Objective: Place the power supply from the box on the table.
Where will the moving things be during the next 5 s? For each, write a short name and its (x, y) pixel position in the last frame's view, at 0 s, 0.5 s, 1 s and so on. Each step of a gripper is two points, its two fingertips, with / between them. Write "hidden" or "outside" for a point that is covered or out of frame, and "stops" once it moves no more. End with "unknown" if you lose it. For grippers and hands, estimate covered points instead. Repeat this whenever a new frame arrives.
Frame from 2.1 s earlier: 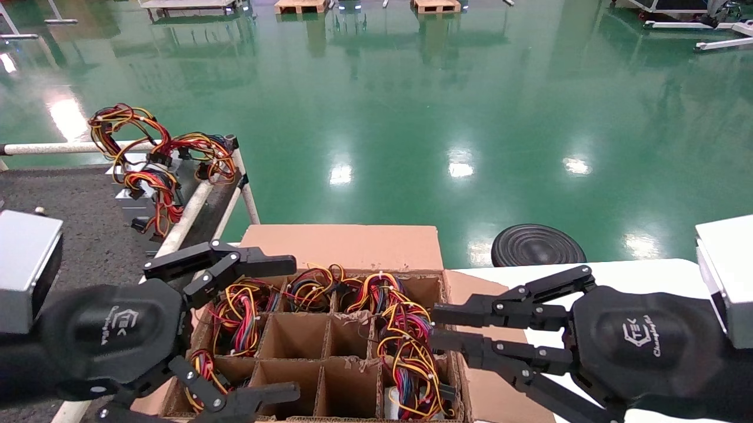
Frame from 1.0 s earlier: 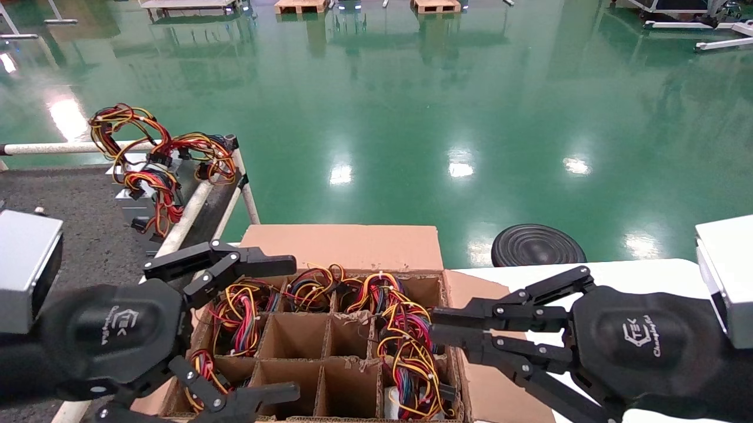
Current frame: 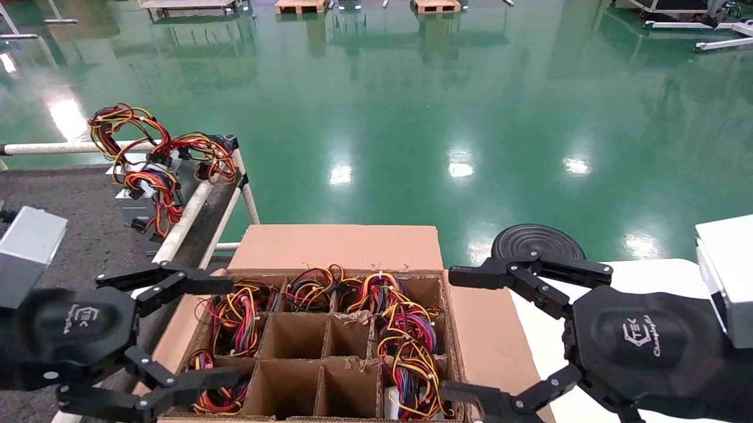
robot's left gripper: (240, 375)/(238, 299) (220, 358)/(212, 303) (214, 313)/(198, 281) (220, 307)/(202, 283) (224, 342)/(202, 328) (192, 405)/(163, 399) (170, 416)/(135, 411) (193, 390)/(159, 382) (209, 383)/(178, 374) (215, 391)/(185, 381) (220, 398)/(191, 388)
robot's right gripper: (526, 393)/(526, 323) (539, 418)/(537, 309) outside/(541, 305) (542, 422)/(539, 307) (530, 403)/(530, 317) (520, 376)/(520, 336) (517, 360)/(517, 349) stops

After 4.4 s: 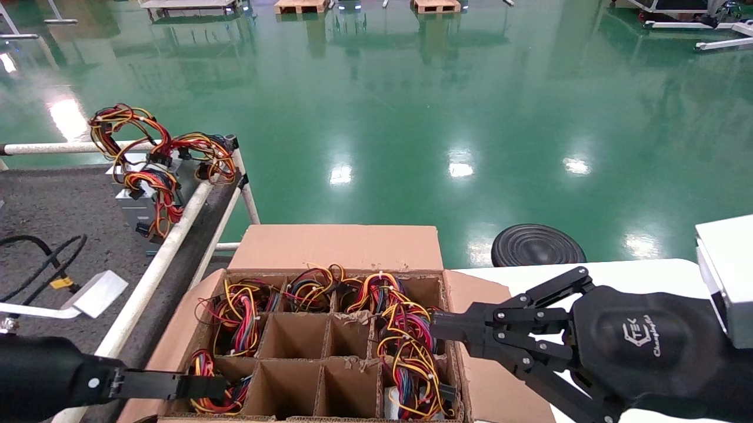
grey power supply with coloured cables: (219, 394) (219, 394) (219, 394) (219, 394) (219, 394) (219, 394) (217, 390) (214, 377) (212, 355) (209, 322) (193, 276)
robot's left gripper: (214, 388)/(184, 379) (219, 397)/(190, 387) (221, 401)/(192, 390) (220, 400)/(195, 391) (219, 399)/(205, 394) (214, 400)/(210, 398) (206, 383)/(204, 382) (200, 313)/(198, 312) (197, 256)/(195, 254) (194, 197)/(192, 195) (195, 140)/(193, 137)

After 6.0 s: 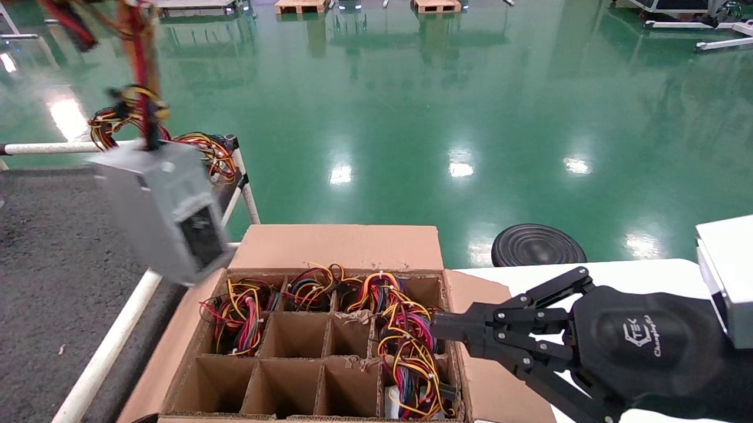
grey power supply with coloured cables: (154, 179) (92, 169) (4, 256) (14, 237) (0, 358) (21, 337) (22, 336) (22, 335) stops

